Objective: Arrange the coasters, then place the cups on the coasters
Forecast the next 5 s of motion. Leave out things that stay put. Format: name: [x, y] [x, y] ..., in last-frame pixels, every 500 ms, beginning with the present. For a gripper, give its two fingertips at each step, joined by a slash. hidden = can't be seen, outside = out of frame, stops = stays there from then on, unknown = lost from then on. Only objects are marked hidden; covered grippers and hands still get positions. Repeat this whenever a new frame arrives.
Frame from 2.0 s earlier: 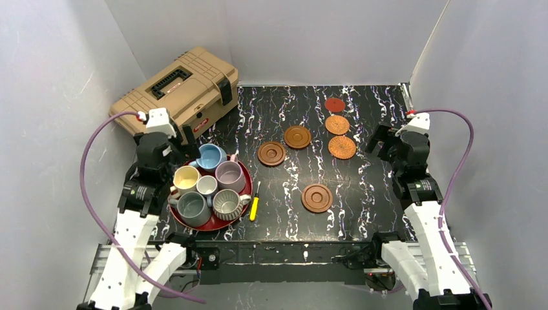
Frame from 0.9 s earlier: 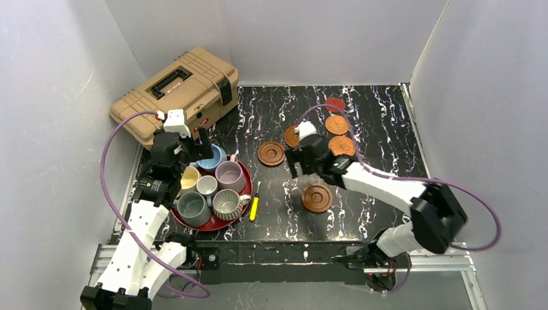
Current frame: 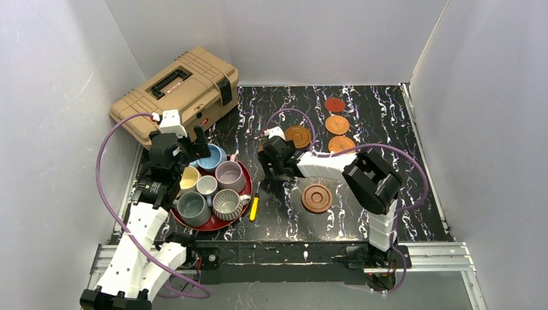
dark brown wooden coaster: [271, 153] hidden hidden [259, 131] stops
brown wooden coaster: [297, 137] [297, 137] [297, 137] [297, 137] [297, 137] [297, 137] [297, 137] [296, 142] [290, 152] [287, 156] [286, 156]
robot's right gripper: [269, 170]/[289, 162] [261, 163]/[278, 156] [254, 149]/[271, 144] [254, 142]/[271, 137] [263, 144]/[283, 135] [286, 142]/[303, 137] [283, 144]/[297, 139] [279, 151]/[293, 145] [269, 165]/[287, 157] [287, 164]/[308, 155] [288, 174]/[307, 165]

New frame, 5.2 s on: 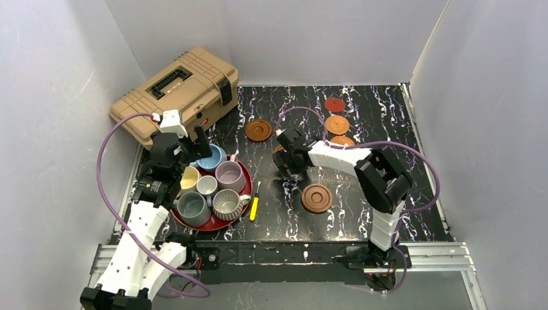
dark brown wooden coaster: [259, 130] [259, 130] [259, 130] [258, 130] [255, 128] [250, 125] [244, 121] stops
brown wooden coaster: [286, 156] [286, 155] [284, 152] [279, 147] [276, 143] [271, 139] [265, 134] stops
robot's right gripper: [287, 176]/[305, 167] [283, 169]/[300, 162] [283, 165]/[301, 158] [278, 158]/[295, 151] [275, 154]/[291, 147] [270, 150]/[285, 143] [264, 147]/[279, 140] [260, 148]/[277, 140] [280, 155]/[300, 146] [305, 181]/[324, 176] [299, 201]/[318, 195]

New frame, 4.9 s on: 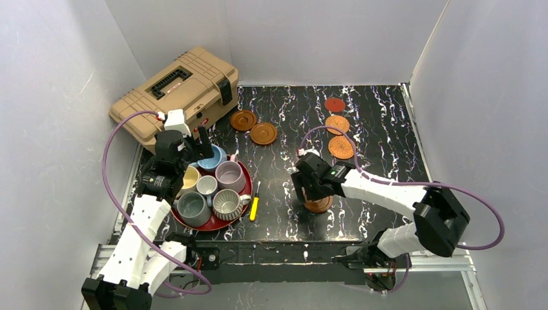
brown wooden coaster: [317, 198] [317, 199] [315, 197] [303, 186] [299, 177] [295, 168] [292, 160] [290, 156] [288, 153] [287, 149] [287, 148]
robot's right gripper: [300, 200]/[319, 194] [297, 204]/[314, 198] [296, 201]/[311, 196] [284, 188]/[298, 183] [276, 167]/[289, 163] [270, 163]/[289, 156] [285, 175]/[306, 167] [288, 176]/[307, 169] [285, 165]/[302, 160] [283, 161]/[300, 156] [283, 159]/[300, 154]

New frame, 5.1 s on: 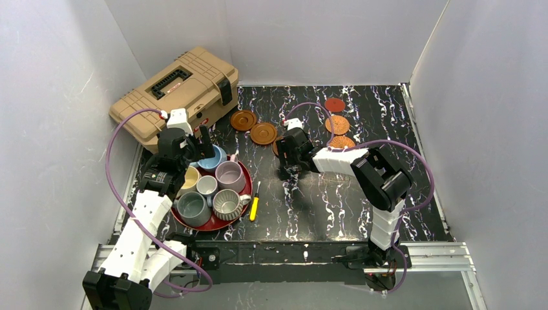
orange woven coaster: [342, 147] [342, 147] [342, 147] [342, 147] [342, 147] [342, 147] [342, 148] [333, 154] [324, 160] [315, 163] [310, 162]
robot's right gripper: [283, 158]/[300, 154] [283, 157]/[300, 153] [282, 159]/[302, 154] [309, 154]/[331, 151] [334, 146]/[350, 147] [337, 147]/[349, 147] [335, 148]/[345, 148] [331, 156]/[341, 156] [318, 162]/[328, 161] [308, 166]/[318, 164] [304, 163]/[313, 162]

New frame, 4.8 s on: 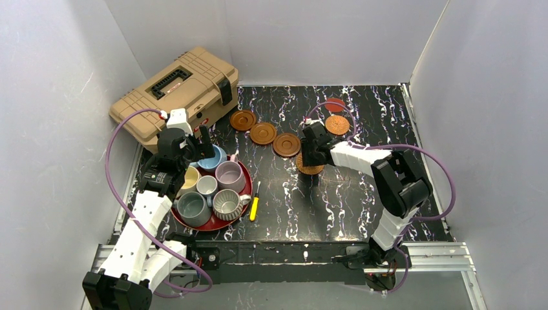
orange woven coaster: [337, 125] [337, 125] [337, 125] [337, 125] hidden [337, 125] [337, 125] [340, 130] [344, 135] [348, 144] [354, 161]
robot's right gripper: [304, 163]/[313, 162] [304, 163]/[313, 162] [304, 162]/[313, 162] [304, 164]/[318, 163] [316, 137]/[335, 136] [325, 139]/[344, 138] [320, 129]/[339, 128] [318, 126]/[337, 124] [319, 124]/[338, 123] [329, 148]/[349, 149] [335, 161]/[356, 164]

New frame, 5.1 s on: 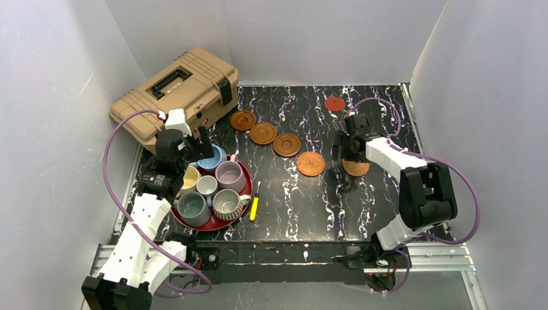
orange woven coaster: [355, 164] [355, 164] [355, 165] [351, 167] [346, 171] [340, 174] [338, 175] [337, 176] stops
robot's right gripper: [336, 158]/[357, 160] [342, 160]/[358, 161] [342, 160]/[356, 161] [339, 162]/[352, 164] [332, 167]/[345, 168] [327, 170]/[340, 171] [325, 172]/[338, 172] [325, 172]/[338, 173] [324, 173]/[338, 174] [325, 173]/[340, 175] [325, 175]/[341, 177]

